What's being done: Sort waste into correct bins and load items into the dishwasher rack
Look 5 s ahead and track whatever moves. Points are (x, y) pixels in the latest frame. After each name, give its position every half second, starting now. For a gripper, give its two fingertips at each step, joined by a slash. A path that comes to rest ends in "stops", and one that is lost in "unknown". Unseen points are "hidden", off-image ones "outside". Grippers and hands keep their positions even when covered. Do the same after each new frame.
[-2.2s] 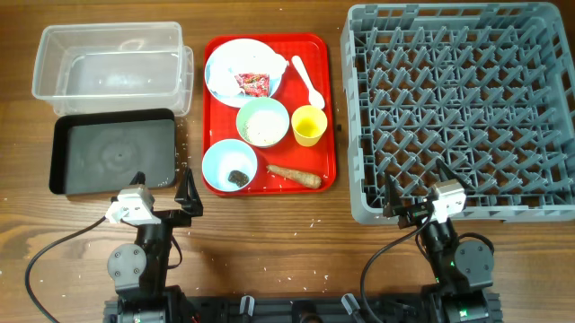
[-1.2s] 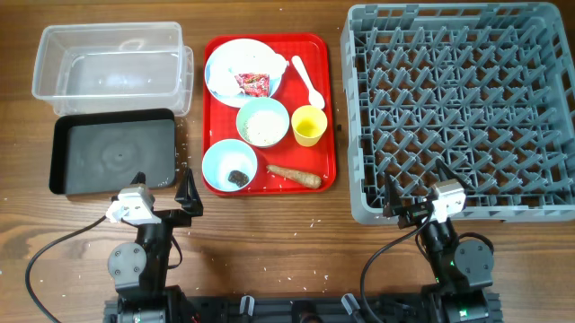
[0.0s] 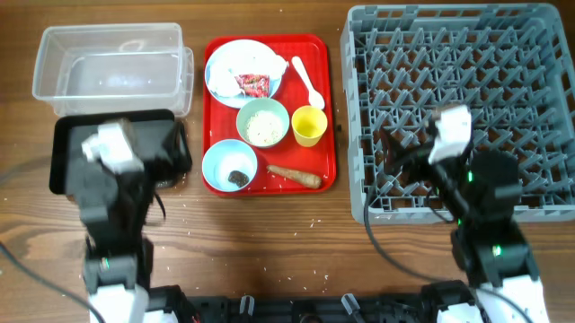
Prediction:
crumpled white napkin: (246, 72) (246, 72) (252, 69) (227, 53) (174, 57) (148, 70) stops
red wrapper: (253, 84) (253, 84) (257, 86) (253, 88) (249, 89) (249, 89) (251, 86) (253, 83) (253, 83) (239, 79) (197, 68)
robot's left gripper: (134, 130)/(180, 125) (192, 42)/(234, 34) (232, 78)/(269, 73) (249, 75)/(249, 75) (128, 30)/(128, 30) (155, 50)/(196, 41) (233, 81)/(262, 92) (245, 71)/(245, 71) (234, 60)/(259, 71) (247, 77)/(259, 85) (197, 43)/(197, 43)
robot's right gripper: (382, 128)/(431, 113) (368, 114)/(413, 102) (363, 129)/(405, 122) stops

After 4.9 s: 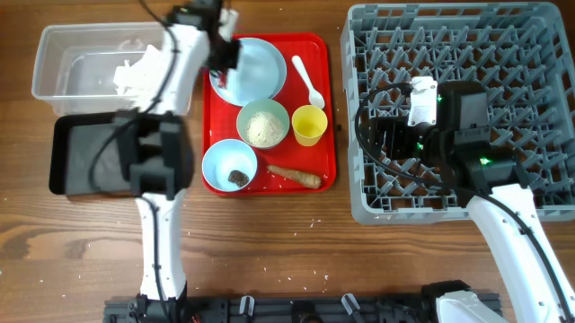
red wrapper: (221, 74) (149, 64) (150, 72) stops
light blue bowl: (229, 165) (229, 165) (229, 165) (229, 165) (224, 163) (167, 172) (136, 149) (145, 115) (144, 108) (148, 105) (172, 97)
brown food scrap: (238, 179) (238, 179) (238, 179) (238, 179) hidden (135, 184) hidden hidden (129, 144) stops
robot's left gripper: (228, 63)/(228, 63) (123, 51)/(164, 37) (166, 102)/(210, 91) (236, 164)/(271, 161) (251, 170)/(252, 170) (188, 154)/(188, 154) (136, 141)/(136, 141) (151, 103)/(151, 103) (138, 98)/(138, 98) (134, 94)/(134, 94) (211, 78)/(211, 78)

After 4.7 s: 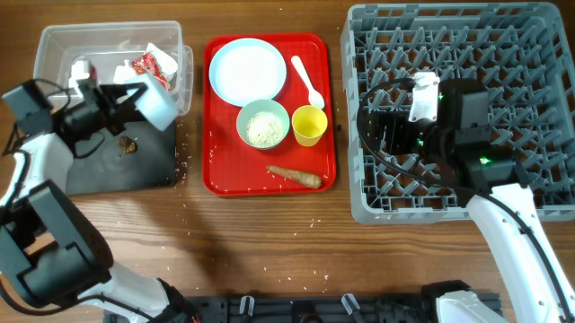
light blue bowl: (153, 101) (184, 95) (216, 88) (247, 81) stops
mint green bowl: (262, 123) (253, 132) (243, 142) (234, 152) (234, 152) (232, 158) (158, 146) (134, 120) (130, 117) (189, 110) (222, 127)
white rice: (263, 127) (254, 137) (244, 147) (234, 157) (234, 157) (233, 163) (153, 156) (139, 154) stops
robot's left gripper: (144, 89)/(144, 89) (259, 104)/(259, 104) (249, 125)/(249, 125) (270, 87)/(274, 89) (240, 122)/(263, 120) (258, 157)/(258, 157) (167, 129)/(167, 129) (132, 100)/(132, 100) (119, 101)/(119, 101) (201, 100)/(201, 100) (265, 136)/(266, 136)

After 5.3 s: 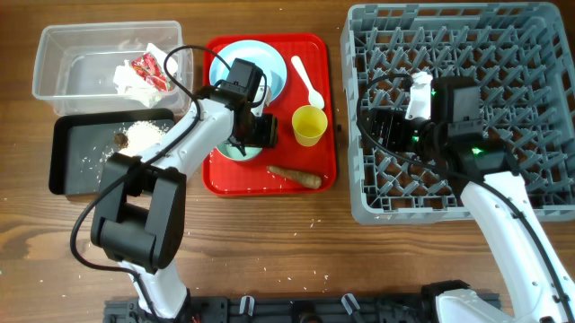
yellow cup: (309, 126) (309, 126) (309, 125) (311, 122) (310, 114) (309, 106) (310, 104) (343, 88) (376, 113) (404, 155) (414, 175)
robot's left gripper: (254, 139)/(277, 140) (278, 107)/(305, 111) (293, 120)/(303, 122) (295, 116)/(295, 116) (289, 97)/(289, 97) (305, 106)/(305, 106) (305, 106)/(305, 106) (305, 108)/(305, 104) (287, 100)/(294, 98) (243, 81)/(261, 81) (237, 84)/(257, 85)
robot's right gripper: (359, 121)/(399, 123) (359, 121)/(399, 123) (359, 121)/(399, 123) (350, 107)/(386, 107) (319, 110)/(335, 86) (311, 113)/(320, 95) (310, 119)/(321, 100) (334, 102)/(342, 92) (412, 126)/(437, 136) (419, 171)/(447, 183) (399, 157)/(442, 174)

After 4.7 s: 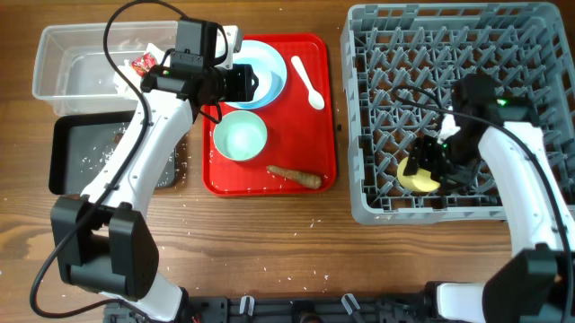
mint green bowl: (240, 136) (240, 136) (240, 136) (259, 124) (356, 64) (409, 29) (408, 26) (395, 31) (382, 44) (372, 61) (372, 61)
robot's left gripper: (238, 82)/(257, 82) (233, 86)/(257, 87) (184, 88)/(209, 83) (159, 95)/(189, 85) (151, 97)/(193, 83) (151, 98)/(193, 83) (151, 98)/(193, 83) (151, 98)/(193, 83) (151, 99)/(193, 84) stops
robot's right gripper: (405, 172)/(438, 185) (399, 119)/(443, 132) (280, 102)/(309, 103) (261, 136)/(268, 136) (357, 72)/(358, 72) (442, 19)/(442, 19) (415, 23)/(415, 23) (415, 23)/(416, 23) (366, 43)/(393, 26) (292, 53)/(334, 39) (263, 81)/(284, 84)

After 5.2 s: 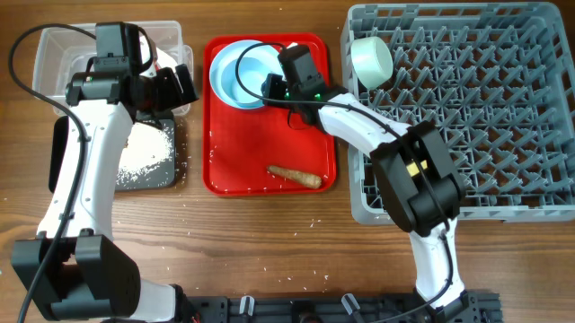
light blue bowl: (247, 81) (261, 94) hidden (424, 85) (400, 94) (381, 114) stops
light blue plate: (248, 74) (254, 88) (254, 88) (254, 88) (254, 88) (254, 88) (254, 88) (254, 88) (254, 88) (257, 95) (261, 109)
robot's right gripper: (264, 87)/(278, 89) (284, 95)/(285, 95) (434, 93)/(434, 93) (438, 83)/(438, 83) (408, 98)/(414, 94) (364, 120)/(388, 101) (273, 99)/(310, 75) (257, 98)/(293, 88) (266, 109)/(289, 110) (286, 110)/(288, 110) (315, 81)/(315, 81)

